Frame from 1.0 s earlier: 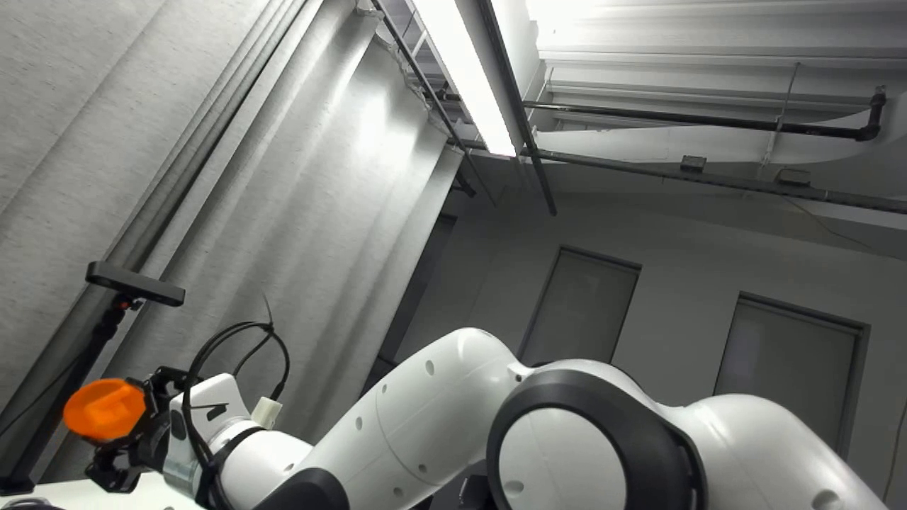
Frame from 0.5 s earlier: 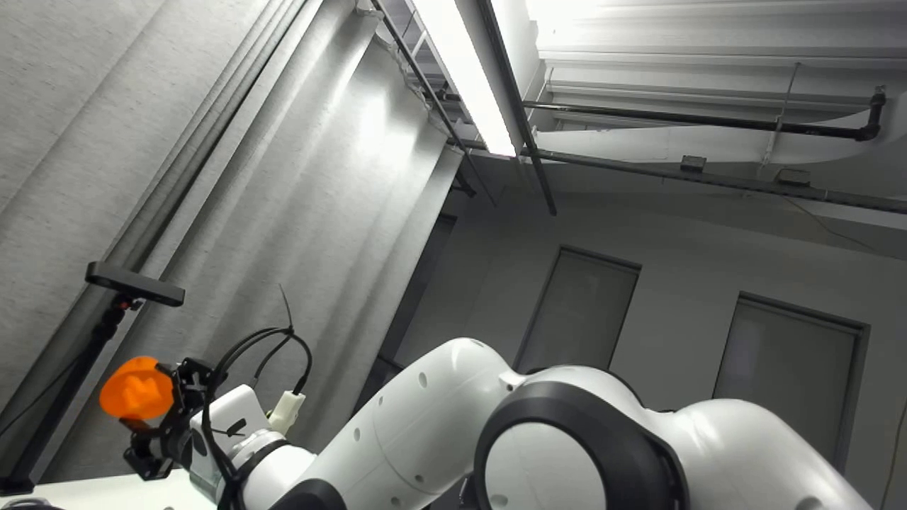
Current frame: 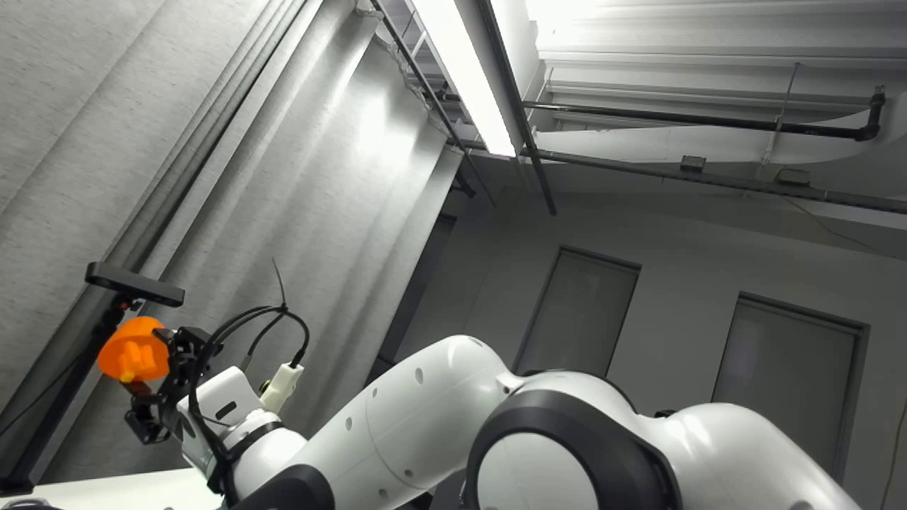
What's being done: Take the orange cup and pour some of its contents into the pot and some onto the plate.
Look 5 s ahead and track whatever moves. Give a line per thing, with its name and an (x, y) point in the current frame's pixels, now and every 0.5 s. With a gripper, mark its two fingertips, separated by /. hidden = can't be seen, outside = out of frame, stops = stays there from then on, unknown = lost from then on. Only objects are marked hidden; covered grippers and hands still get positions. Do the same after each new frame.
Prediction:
orange cup: (135, 350) (126, 321) (137, 314) (185, 333) (225, 354) (246, 378) (258, 410) (245, 444) (220, 485) hidden hidden
small yellow piece: (128, 371) (16, 497) hidden hidden hidden hidden hidden hidden hidden hidden hidden
small yellow piece: (133, 353) (126, 342) (139, 341) (183, 356) (215, 367) hidden hidden hidden hidden hidden hidden
gripper: (155, 333)/(128, 377) (144, 304)/(114, 347) (156, 298)/(127, 338) (201, 313)/(173, 348) (247, 335)/(217, 366) (271, 353)/(241, 379) (277, 401)/(248, 424) (273, 425)/(243, 441) (240, 472)/(207, 482) outside outside

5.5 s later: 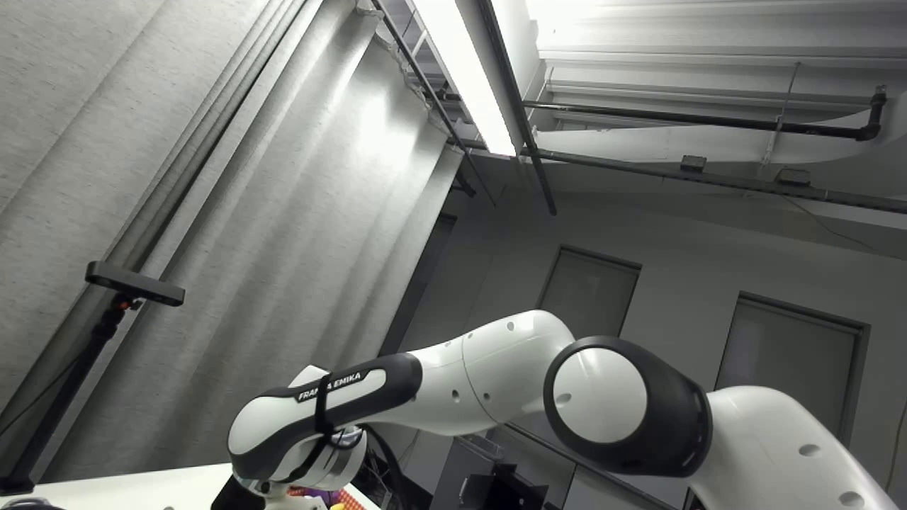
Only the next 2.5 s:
gripper: outside outside outside (238, 483)/(200, 504) (253, 488)/outside (284, 482)/outside

